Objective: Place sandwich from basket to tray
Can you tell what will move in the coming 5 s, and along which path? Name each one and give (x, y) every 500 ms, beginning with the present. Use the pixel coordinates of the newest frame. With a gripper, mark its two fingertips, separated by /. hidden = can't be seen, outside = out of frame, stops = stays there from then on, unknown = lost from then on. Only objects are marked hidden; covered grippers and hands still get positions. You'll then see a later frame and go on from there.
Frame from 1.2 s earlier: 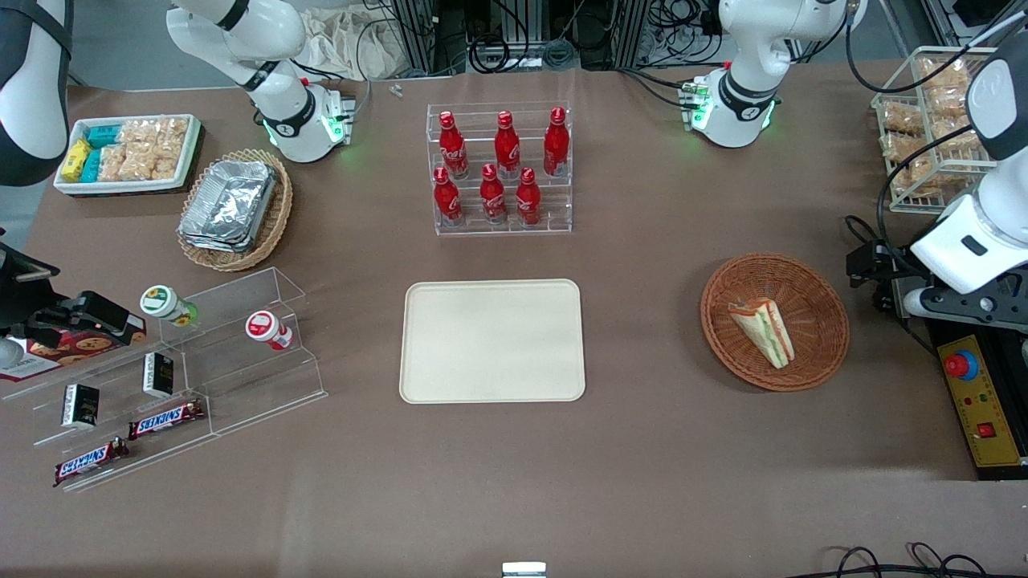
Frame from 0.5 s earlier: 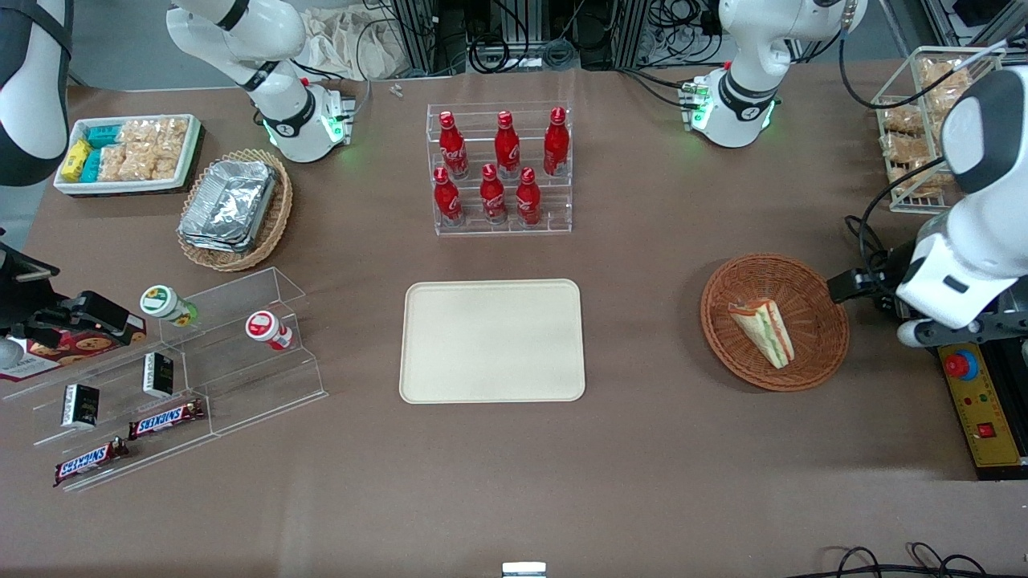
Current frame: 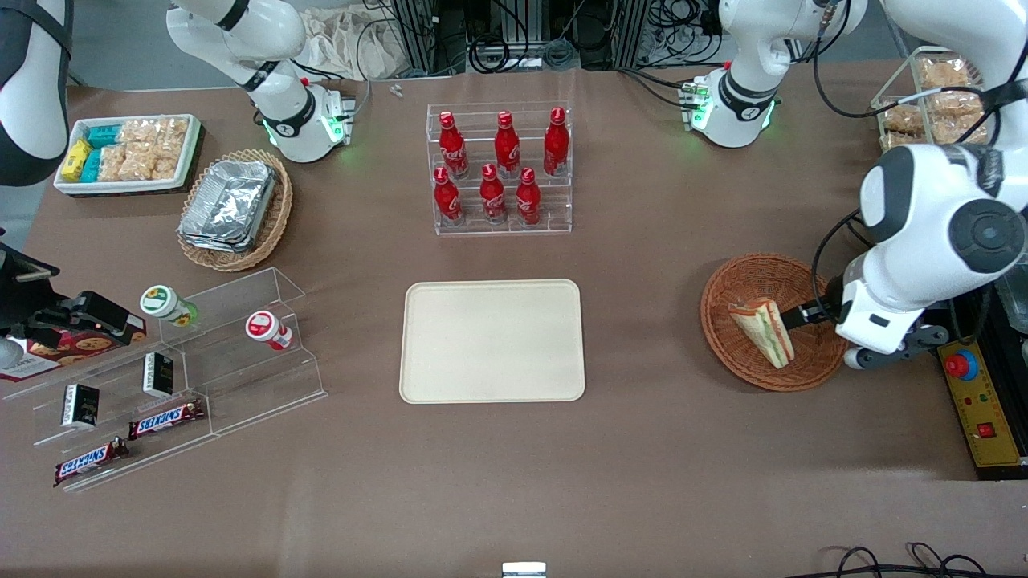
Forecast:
wrapped triangular sandwich: (765, 331) (765, 331) (765, 331) (771, 328) (788, 322) (809, 314) (759, 303) (657, 302) (581, 325) (570, 333) (558, 341)
gripper: (791, 326)/(840, 308) (766, 329)/(807, 309) (755, 325)/(793, 305) (754, 326)/(782, 312) (764, 325)/(774, 320) (808, 305)/(816, 302) (809, 279)/(819, 277) (649, 284)/(658, 284) (580, 311)/(588, 312) (561, 329)/(568, 329) (554, 332)/(570, 334)

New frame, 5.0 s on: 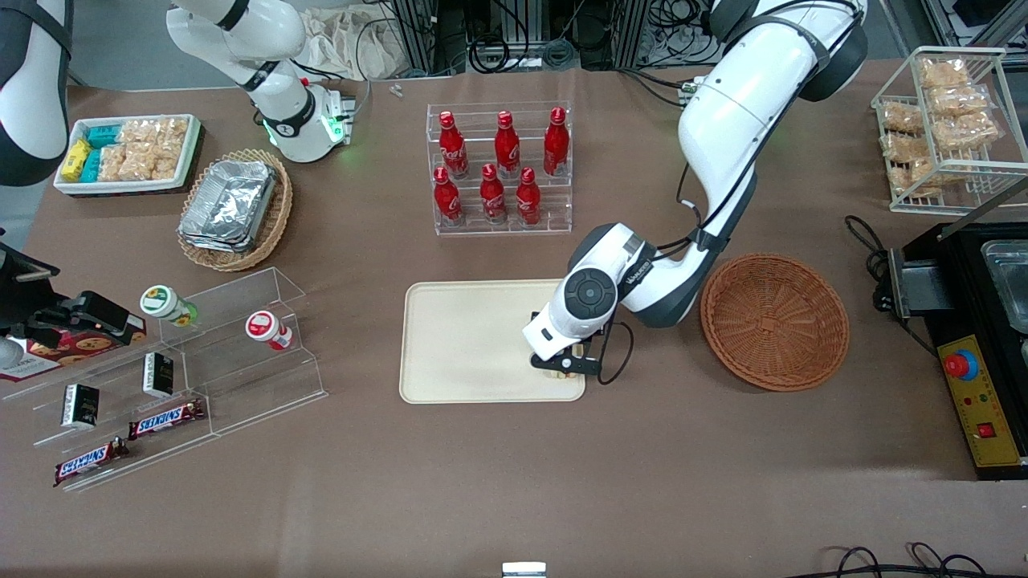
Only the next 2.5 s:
gripper: (552, 332)/(571, 334) (558, 341)/(603, 344) (614, 350)/(665, 347) (737, 324)/(799, 321) (829, 295)/(896, 303) unknown

